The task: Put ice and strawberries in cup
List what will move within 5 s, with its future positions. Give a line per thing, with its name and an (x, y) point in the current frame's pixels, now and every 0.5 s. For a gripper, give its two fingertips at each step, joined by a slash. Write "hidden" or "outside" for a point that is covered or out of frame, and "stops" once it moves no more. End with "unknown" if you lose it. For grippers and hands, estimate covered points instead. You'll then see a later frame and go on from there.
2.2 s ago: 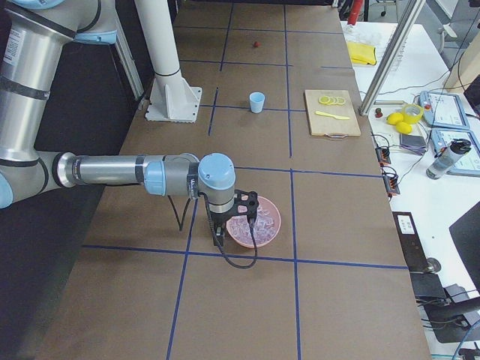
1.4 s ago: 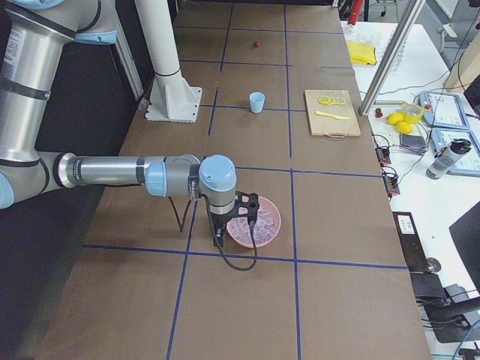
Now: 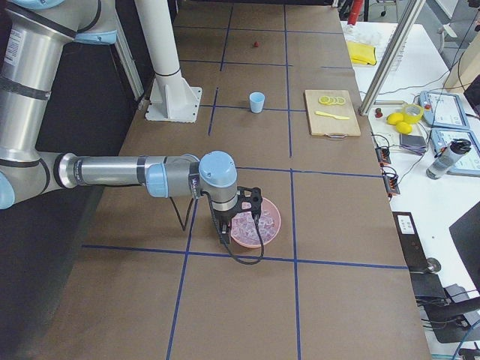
clear ice cube: (256, 234) hidden hidden hidden hidden hidden hidden (256, 234) (256, 229) (253, 196) (251, 175)
robot's right gripper: (229, 213)/(228, 239) (237, 206)/(239, 230) (248, 212)/(254, 233) (251, 214)/(256, 233) (248, 219)/(253, 236) (246, 221)/(251, 238) (248, 223)/(252, 238) (250, 226)/(252, 234) (251, 223)/(253, 228) (251, 195)/(252, 200) (255, 147)/(255, 152)

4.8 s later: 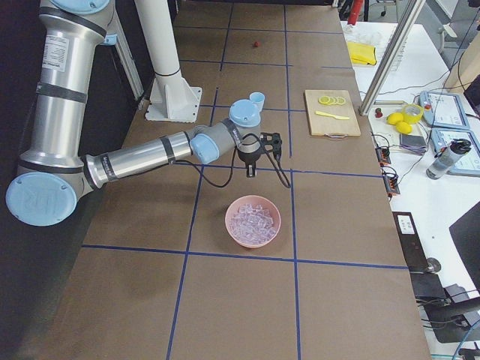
robot's left gripper: outside outside outside outside outside outside outside (264, 6)/(263, 11) stops
robot's right gripper: (252, 170)/(253, 175) (257, 121)/(256, 126) (260, 92)/(259, 96) (261, 88)/(259, 92) (260, 89)/(258, 93) (260, 88)/(257, 95) (263, 83)/(257, 94) (263, 94)/(255, 110) (264, 128)/(259, 145) (266, 166)/(264, 184) (268, 196)/(266, 215)

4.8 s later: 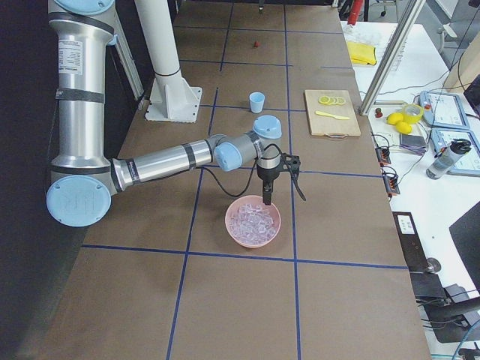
clear ice cube: (248, 227) (248, 227) (248, 227) (248, 227) (248, 227) (248, 227) (247, 214) (245, 201) (243, 187) (248, 141) (250, 118)
robot's right gripper: (270, 185)/(268, 204) (265, 203)/(262, 223) (259, 205)/(254, 224) (256, 210)/(251, 227) (255, 212)/(251, 227) (254, 213)/(250, 226) (253, 214)/(250, 225) (252, 214)/(250, 220) (249, 184)/(247, 190) (257, 136)/(254, 142) (256, 99)/(254, 103)

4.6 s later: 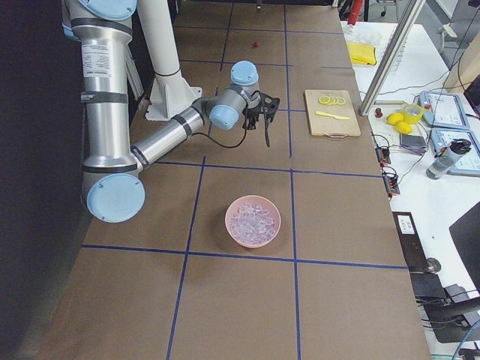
clear ice cube: (249, 128) (251, 114) (253, 100) (253, 92) hidden hidden hidden hidden hidden hidden hidden
robot's right gripper: (256, 125)/(254, 130) (257, 93)/(255, 98) (262, 87)/(259, 91) (260, 92)/(257, 96) (261, 89)/(255, 98) (266, 90)/(260, 100) (271, 114)/(264, 126) (265, 163)/(261, 178) (262, 197)/(256, 212) (264, 211)/(258, 226) (267, 219)/(260, 233)

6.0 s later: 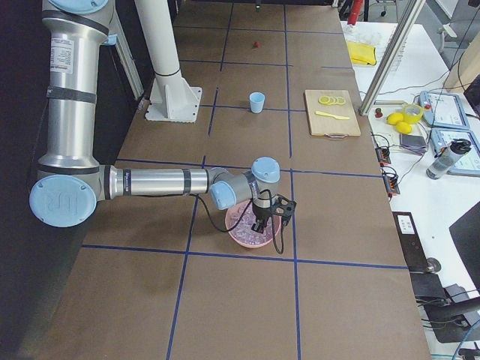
clear ice cube: (257, 231) (258, 207) (260, 183) (261, 160) (257, 127) (253, 95) hidden hidden hidden hidden hidden
robot's right gripper: (263, 227)/(261, 231) (267, 225)/(264, 230) (274, 205)/(271, 210) (273, 157)/(270, 162) (269, 113)/(266, 117) (264, 93)/(261, 96) (263, 92)/(260, 94) (261, 93)/(258, 96) (262, 93)/(257, 97) (263, 89)/(253, 99) (255, 99)/(244, 112)

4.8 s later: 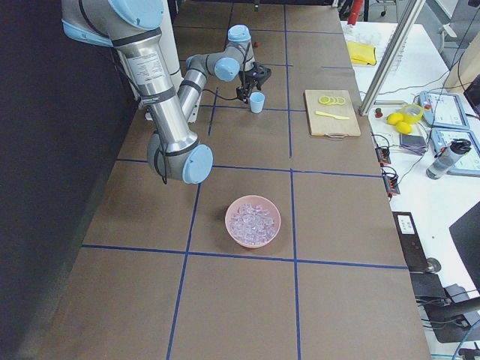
red strawberry: (256, 44) (256, 44) (256, 44) (256, 44) (256, 44) (256, 44) (258, 49) (260, 54) (262, 58) hidden hidden
robot's left gripper: (259, 4)/(259, 9) (260, 5)/(259, 10) (260, 14)/(259, 21) (262, 29)/(262, 36) (261, 36)/(260, 43) (260, 39)/(260, 46) (260, 43)/(260, 46) (263, 44)/(263, 46) (264, 59)/(265, 60) (260, 75)/(261, 77) (264, 88)/(265, 91)
robot's right gripper: (259, 91)/(247, 103) (252, 110)/(243, 124) (252, 127)/(244, 143) (250, 138)/(244, 156) (250, 140)/(244, 158) (250, 140)/(244, 158) (250, 140)/(244, 158) (252, 141)/(246, 160) (253, 150)/(248, 169) (253, 164)/(249, 185) (251, 168)/(248, 191)

